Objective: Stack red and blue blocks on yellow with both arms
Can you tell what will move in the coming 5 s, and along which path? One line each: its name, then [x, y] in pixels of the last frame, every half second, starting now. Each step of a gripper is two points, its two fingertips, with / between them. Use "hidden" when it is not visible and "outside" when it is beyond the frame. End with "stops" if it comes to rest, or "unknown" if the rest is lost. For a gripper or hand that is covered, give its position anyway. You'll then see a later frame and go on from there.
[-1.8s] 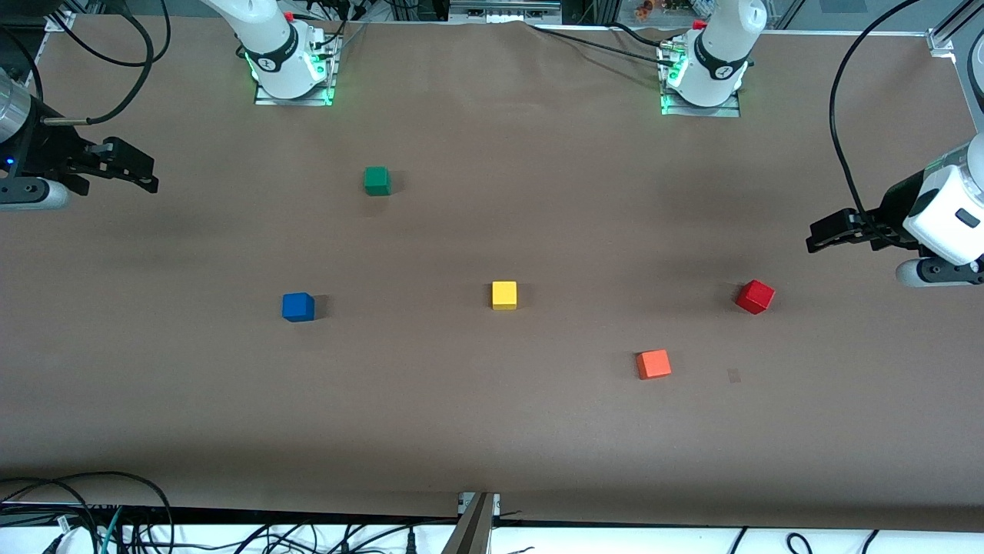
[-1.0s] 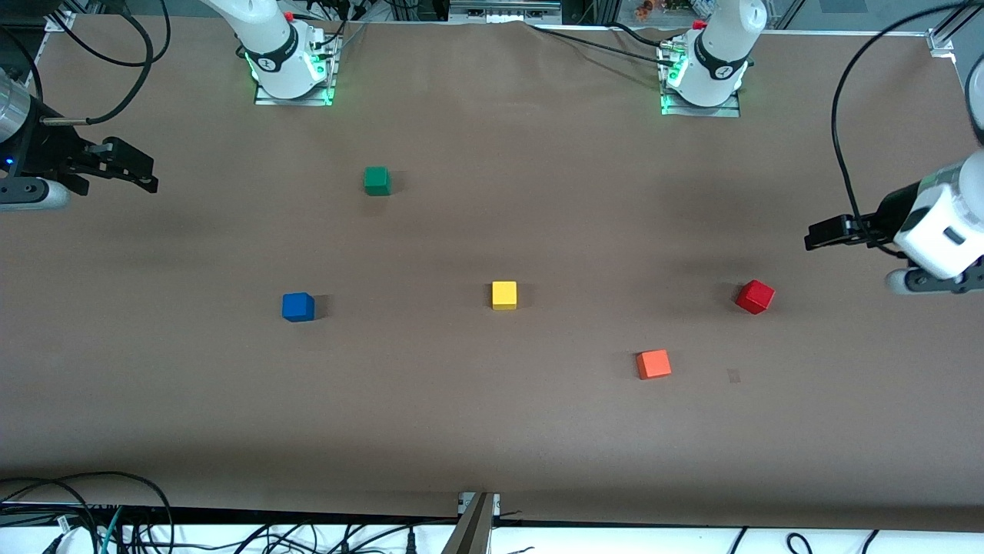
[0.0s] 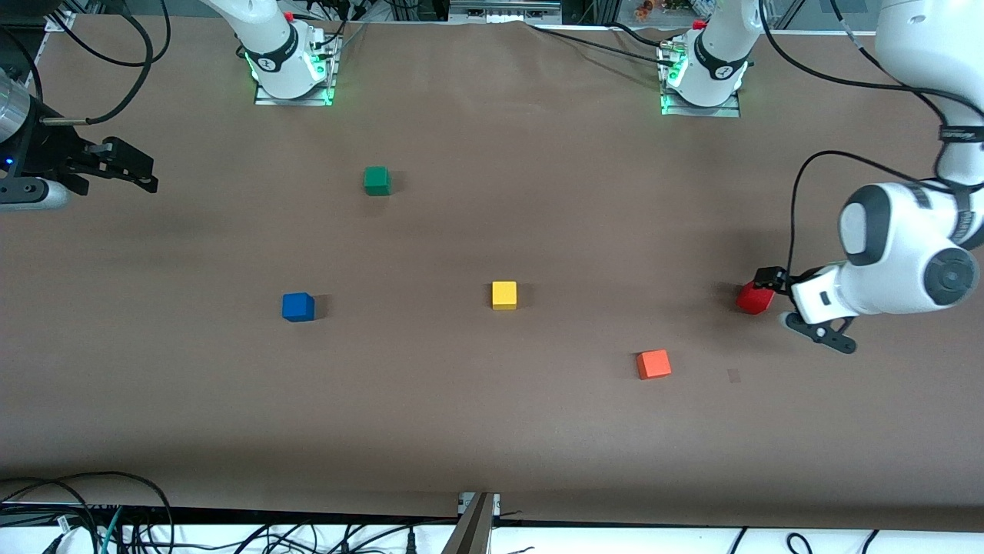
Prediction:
red block: [755, 297] [755, 297] [755, 297] [755, 297] [754, 298] [742, 309] [677, 306] [597, 298] [518, 289] [512, 288] [506, 287]
robot's left gripper: [755, 285]/[795, 304] [740, 284]/[778, 304] [742, 287]/[780, 308] [740, 288]/[777, 307] [743, 291]/[767, 305] [738, 301]/[761, 314] [635, 300]/[661, 308] [532, 288]/[557, 290] [500, 285]/[525, 286] [488, 282]/[513, 282] [492, 286]/[517, 286]
robot's right gripper: [89, 189]/[152, 187] [89, 189]/[152, 187] [88, 191]/[152, 189] [93, 199]/[156, 197] [103, 206]/[164, 204] [143, 237]/[197, 228] [205, 292]/[250, 284] [237, 306]/[280, 298] [259, 316]/[300, 308] [277, 311]/[310, 305] [281, 313]/[304, 309]

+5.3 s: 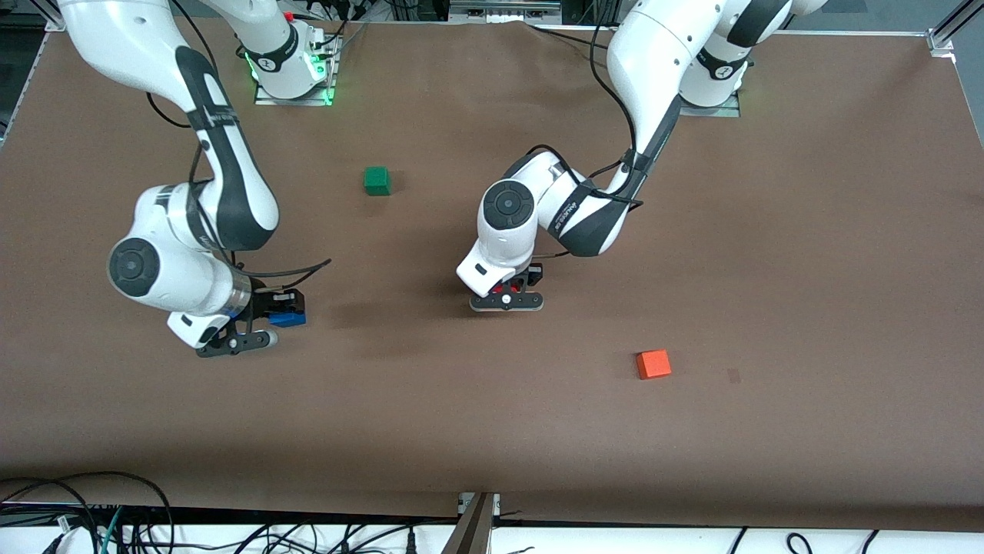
blue block: [288, 311] [301, 310] [354, 296] [443, 271] hidden hidden hidden hidden hidden [503, 269] [503, 269]
robot's left gripper: [490, 286]/[515, 286] [485, 290]/[522, 289] [535, 308]/[582, 302] [680, 329]/[735, 324] [844, 298]/[908, 294] [851, 241]/[913, 237] [828, 234]/[889, 232] [834, 234]/[895, 231] [848, 235]/[909, 231] stops
robot's right gripper: [273, 314]/[298, 310] [288, 312]/[315, 309] [325, 301]/[352, 301] [440, 268]/[467, 270] [484, 268]/[511, 270] [487, 273]/[512, 274] [489, 273]/[515, 274] [480, 273]/[523, 274] [421, 279]/[472, 288] [261, 263]/[312, 282] [149, 208]/[204, 224]

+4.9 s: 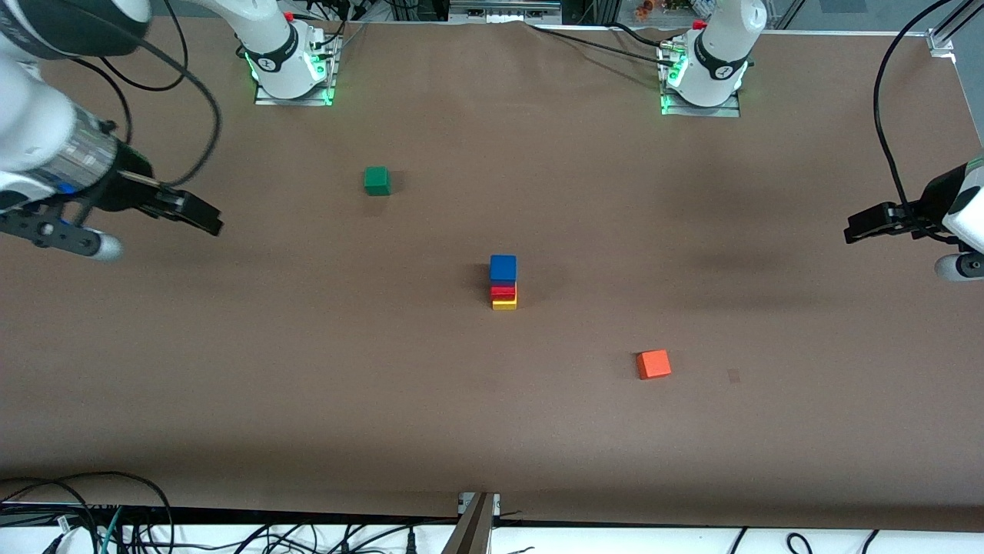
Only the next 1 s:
robot's right gripper: [161, 212]/[215, 229] [95, 186]/[146, 198] [101, 173]/[157, 181]

